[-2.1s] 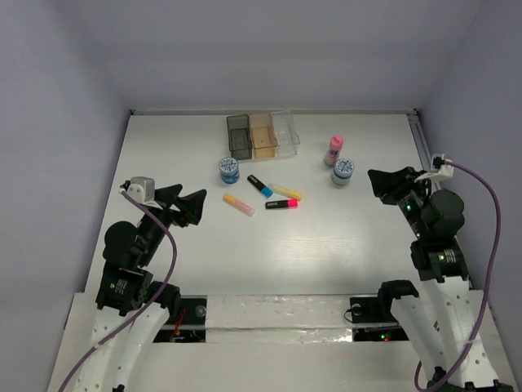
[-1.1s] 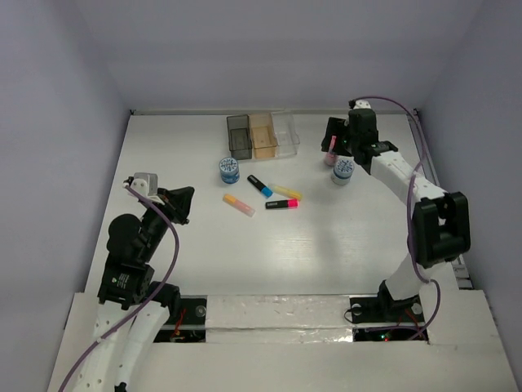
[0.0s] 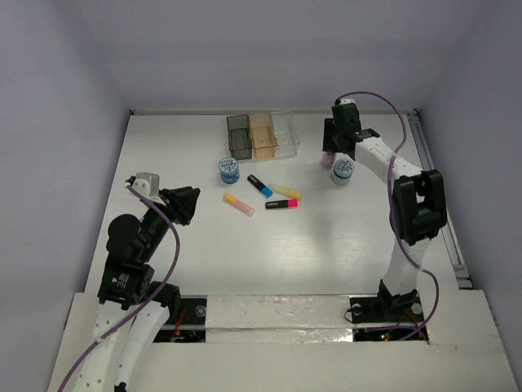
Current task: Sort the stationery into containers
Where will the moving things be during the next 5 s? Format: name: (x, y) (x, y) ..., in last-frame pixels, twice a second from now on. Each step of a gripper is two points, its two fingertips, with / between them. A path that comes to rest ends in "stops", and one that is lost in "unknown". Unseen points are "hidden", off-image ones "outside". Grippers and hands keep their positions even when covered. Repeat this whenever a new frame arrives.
pink-capped tube: (330, 153) (301, 121) (285, 108) (280, 117) (281, 134) stops
pale blue jar with patterned lid: (343, 171) (343, 171) (343, 171) (343, 171) (343, 171) (343, 171) hidden (343, 171) (338, 171) (312, 155) (263, 118)
right gripper: (324, 150)/(337, 152) (297, 125)/(309, 127) (282, 114)/(294, 116) (276, 123)/(288, 126) (276, 140)/(288, 142) (280, 138)/(294, 140) (302, 167)/(318, 169) (320, 176)/(338, 179) (324, 171)/(343, 175) (304, 153)/(321, 156) (258, 122)/(272, 123)

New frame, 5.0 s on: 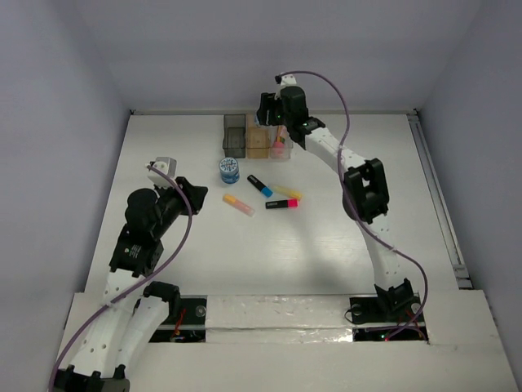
pale blue jar with patterned lid: (263, 118) (259, 122) (261, 133) (265, 142) stops
blue jar with patterned lid: (229, 170) (229, 170) (229, 171) (229, 172) (229, 172) hidden hidden (232, 174) (231, 175) (236, 154) (252, 121)
left gripper: (201, 187)/(207, 189) (199, 185)/(206, 188) (199, 185)/(205, 187) (198, 185)/(205, 187) (202, 183)/(208, 185) (223, 170)/(236, 178) (223, 171)/(243, 180) (223, 169)/(244, 176) (222, 170)/(241, 175) (227, 150)/(246, 153) (243, 117)/(262, 120)
right gripper: (258, 122)/(272, 123) (253, 126)/(268, 128) (255, 137)/(270, 136) (258, 146)/(274, 144) (269, 147)/(279, 151) (290, 160)/(298, 172) (292, 176)/(303, 193) (288, 183)/(301, 199) (287, 184)/(300, 200) (291, 182)/(300, 194) (296, 181)/(300, 185)

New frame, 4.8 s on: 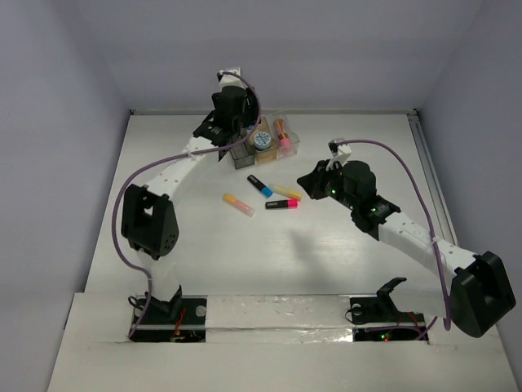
blue jar with patterned lid: (247, 121) (259, 122) (256, 123) hidden (256, 127) stops
left gripper: (238, 116)/(257, 119) (250, 117)/(269, 120) (247, 118)/(266, 121) (247, 123)/(266, 125) (245, 119)/(267, 121) (230, 155)/(245, 162) (222, 184)/(237, 204) (231, 192)/(243, 210) (241, 197)/(248, 208) (244, 202)/(249, 207) (243, 203)/(249, 207)
right gripper: (297, 180)/(300, 184) (296, 183)/(299, 186) (295, 184)/(298, 188) (294, 186)/(297, 189) (295, 187)/(298, 190) (291, 189)/(295, 193) (286, 191)/(290, 196) (285, 192)/(289, 196) (285, 191)/(289, 195) (287, 190)/(291, 194) (290, 188)/(293, 192)

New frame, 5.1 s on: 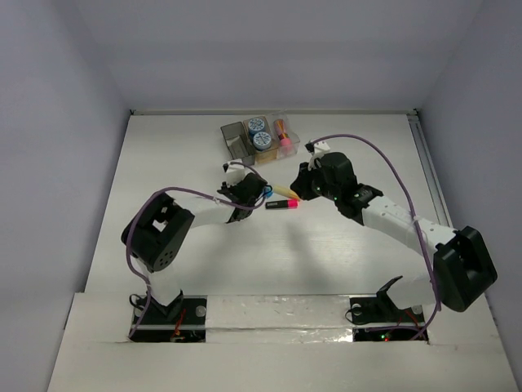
black highlighter with blue cap: (259, 186) (259, 186) (259, 186) (259, 186) (259, 186) (259, 186) (259, 186) (259, 186) (250, 189) (224, 136) (238, 136)
left gripper: (243, 203)/(249, 207) (233, 143)/(241, 145) (237, 140)/(245, 142) (236, 140)/(245, 142) (232, 139)/(246, 141) (211, 145)/(219, 146) (184, 181)/(191, 181) (176, 191)/(194, 191) stops
right gripper: (290, 187)/(294, 191) (290, 188)/(294, 192) (290, 189)/(294, 193) (290, 190)/(294, 194) (290, 192)/(294, 196) (272, 190)/(279, 196) (251, 181)/(261, 189) (252, 189)/(262, 184) (246, 190)/(254, 185) (220, 136)/(228, 132) (233, 138)/(242, 136)

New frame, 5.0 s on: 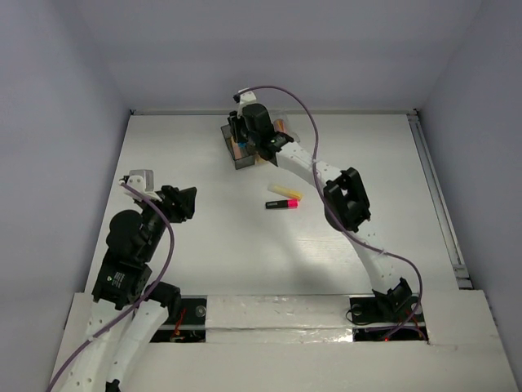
black highlighter with blue cap: (238, 136) (244, 151) (244, 152) (244, 152) (244, 152) (244, 152) (244, 152) hidden (244, 152) stops
black highlighter with pink cap: (281, 204) (281, 204) (281, 204) (281, 204) hidden hidden (285, 210) (253, 170) (238, 127) (237, 135) (237, 144)
left gripper: (177, 188)/(196, 189) (178, 187)/(197, 188) (207, 188)/(215, 190) (266, 206)/(268, 224) (285, 196)/(289, 215) (283, 201)/(287, 218) (281, 209)/(285, 217) (248, 170)/(256, 174) (233, 129)/(242, 130) (232, 136)/(241, 137) (228, 140)/(243, 140)
right gripper: (233, 138)/(242, 136) (233, 147)/(246, 146) (260, 131)/(267, 143) (316, 191)/(320, 195) (329, 192)/(332, 195) (325, 195)/(329, 198) (321, 198)/(325, 201) (313, 200)/(317, 204) (307, 208)/(312, 214) (302, 212)/(311, 224) (292, 211)/(300, 220)

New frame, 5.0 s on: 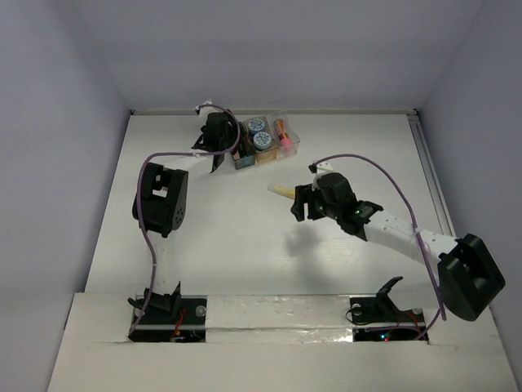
yellow highlighter: (285, 192) (285, 192) (285, 192) (284, 193) (269, 187) (240, 151) (231, 141) (234, 147) stops
left gripper: (228, 140)/(243, 140) (224, 147)/(236, 149) (191, 192)/(196, 194) (174, 201)/(183, 203) (174, 202)/(185, 203) (174, 199)/(188, 200) (173, 196)/(190, 197) (169, 195)/(191, 196) (169, 193)/(193, 194) (175, 187)/(198, 188) (184, 178)/(206, 179)
right gripper: (292, 211)/(300, 220) (283, 202)/(296, 196) (281, 194)/(294, 187) (280, 194)/(289, 190) (265, 190)/(274, 185) (236, 153)/(245, 150) (227, 141)/(237, 139) (230, 144)/(243, 144) (248, 122)/(254, 129) (264, 133)/(269, 135) (285, 146)/(290, 144)

